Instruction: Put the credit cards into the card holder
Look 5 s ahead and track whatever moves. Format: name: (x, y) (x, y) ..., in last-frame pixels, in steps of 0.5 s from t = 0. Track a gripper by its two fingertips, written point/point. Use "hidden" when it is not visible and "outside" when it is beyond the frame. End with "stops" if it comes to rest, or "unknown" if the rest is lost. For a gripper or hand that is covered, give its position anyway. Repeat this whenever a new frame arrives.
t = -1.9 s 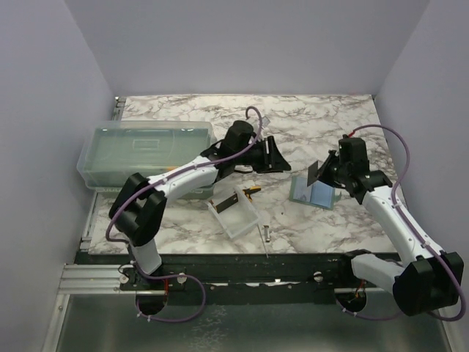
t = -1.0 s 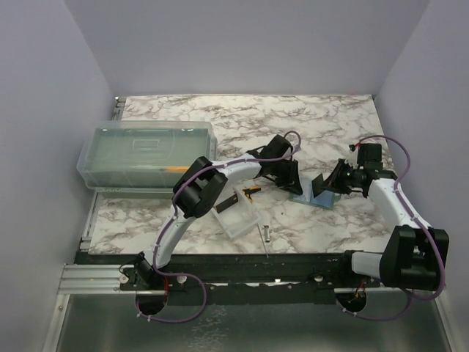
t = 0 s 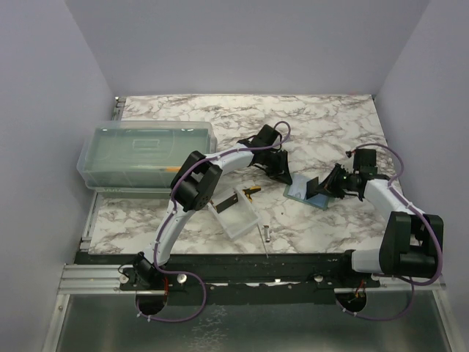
blue card holder: (308, 191) (307, 191) (306, 191) (305, 191) (304, 190) (304, 189) (303, 188) (303, 188) (303, 188) (303, 184) (303, 180)
black credit card: (312, 188) (311, 189) (310, 190) (308, 191) (306, 192) (307, 187) (306, 185) (306, 185) (306, 185) (302, 181) (298, 178)
robot's right gripper: (315, 190)/(315, 190) (314, 192)/(314, 192) (312, 195)/(312, 195) (312, 196)/(312, 196) (309, 197)/(309, 197) (310, 191)/(310, 191) (307, 191)/(307, 191) (314, 189)/(317, 191) (313, 185)/(316, 187) (305, 184)/(305, 184) (304, 177)/(306, 179)

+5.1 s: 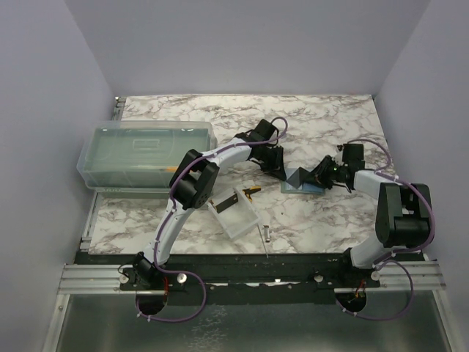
black credit card: (298, 177) (297, 178) (295, 179) (297, 179) (298, 179) (298, 178) (300, 180) (304, 178) (307, 178) (302, 186) (299, 187)
robot's left gripper: (284, 179)/(285, 179) (283, 179)/(285, 178) (287, 176)/(289, 176) (288, 178)/(290, 178) (289, 177)/(290, 177) (288, 176)/(291, 176) (290, 194)/(295, 194) (282, 186)/(288, 185) (276, 179)/(285, 179) stops
robot's right gripper: (303, 178)/(305, 180) (309, 179)/(310, 182) (308, 177)/(310, 179) (306, 177)/(307, 180) (305, 180)/(305, 180) (304, 177)/(304, 177) (306, 177)/(306, 177) (314, 176)/(314, 176) (315, 179)/(315, 179) (310, 184)/(310, 184) (307, 183)/(307, 185)

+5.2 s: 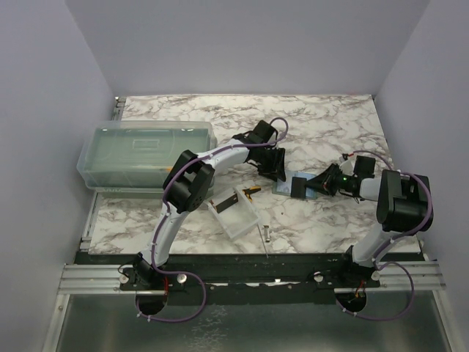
robot's left gripper: (277, 180)/(285, 180) (276, 179)/(287, 180) (291, 185)/(294, 185) (292, 191)/(294, 191) (291, 189)/(295, 190) (272, 174)/(280, 174) (275, 180)/(281, 180) stops
robot's right gripper: (306, 183)/(307, 184) (306, 183)/(307, 185) (307, 184)/(309, 187) (306, 187)/(308, 189) (304, 187)/(304, 187) (304, 181)/(304, 181) (303, 188)/(303, 188) (302, 186)/(302, 186) (300, 184)/(300, 184) (294, 183)/(296, 185) (298, 180)/(304, 185)

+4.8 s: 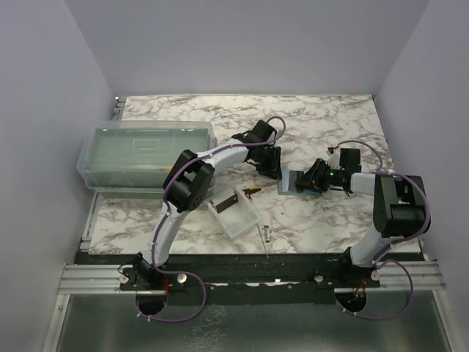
blue card holder: (299, 183) (300, 182) (300, 183) (300, 183) (305, 183) (308, 183) (308, 184) (309, 184) (308, 184) stops
robot's left gripper: (277, 178)/(281, 178) (280, 177)/(283, 177) (280, 175)/(283, 175) (282, 174)/(284, 174) (280, 176)/(283, 176) (287, 180)/(290, 180) (285, 179)/(287, 179) (284, 180)/(286, 180) (286, 179)/(288, 179) (277, 175)/(287, 175) (243, 181)/(260, 189)
robot's right gripper: (297, 182)/(301, 185) (293, 182)/(298, 185) (289, 180)/(299, 185) (289, 180)/(298, 185) (292, 180)/(307, 187) (289, 180)/(305, 185) (293, 179)/(310, 184) (298, 176)/(312, 181) (291, 177)/(302, 181) (298, 170)/(314, 175) (297, 176)/(313, 179)

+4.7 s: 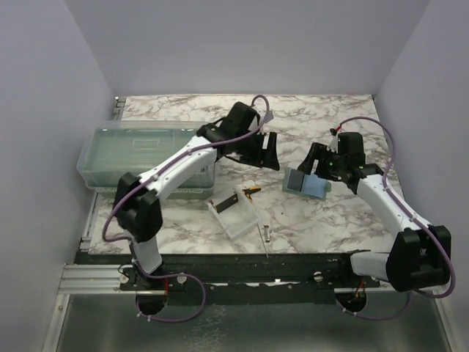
black credit card: (226, 203) (226, 203) (226, 203) (226, 203) (226, 203) hidden hidden hidden (259, 166) (284, 172) (296, 177)
thin clear plastic lid: (265, 236) (265, 236) (265, 236) (265, 236) (266, 236) (271, 233) (273, 232) stops
robot's left gripper: (264, 167)/(280, 169) (222, 198)/(239, 208) (222, 196)/(234, 205) (221, 194)/(230, 202) (220, 194)/(228, 201) (223, 195)/(227, 198) (224, 194)/(226, 196) (229, 196)/(229, 196) (246, 171)/(246, 171) (294, 168)/(294, 168) (298, 172)/(298, 172)
robot's right gripper: (299, 168)/(315, 173) (296, 179)/(311, 182) (296, 179)/(312, 182) (296, 180)/(312, 183) (296, 180)/(312, 183) (296, 180)/(312, 183) (296, 180)/(312, 183) (296, 180)/(312, 183) (305, 177)/(320, 183) (320, 180)/(332, 188) (320, 184)/(326, 188)

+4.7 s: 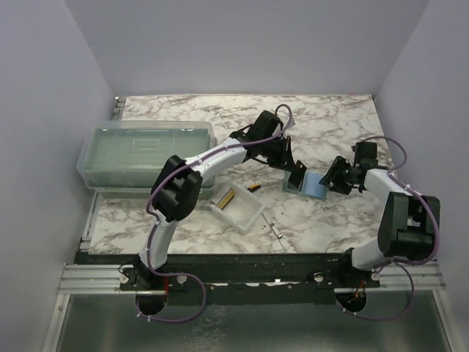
black credit card: (298, 175) (295, 178) (293, 182) (292, 183) (292, 183) (293, 181) (292, 184) (292, 184) (294, 181) (296, 178) (299, 179)
robot's left gripper: (297, 170)/(297, 170) (295, 172)/(295, 172) (291, 179)/(291, 179) (291, 180)/(291, 180) (292, 178)/(292, 178) (293, 177)/(293, 177) (291, 181)/(291, 181) (290, 181)/(290, 181) (292, 178)/(292, 178) (296, 175)/(296, 175) (297, 177)/(297, 177)
robot's right gripper: (321, 182)/(330, 188) (319, 184)/(325, 187) (318, 183)/(323, 187) (317, 184)/(323, 187) (317, 184)/(322, 187) stops

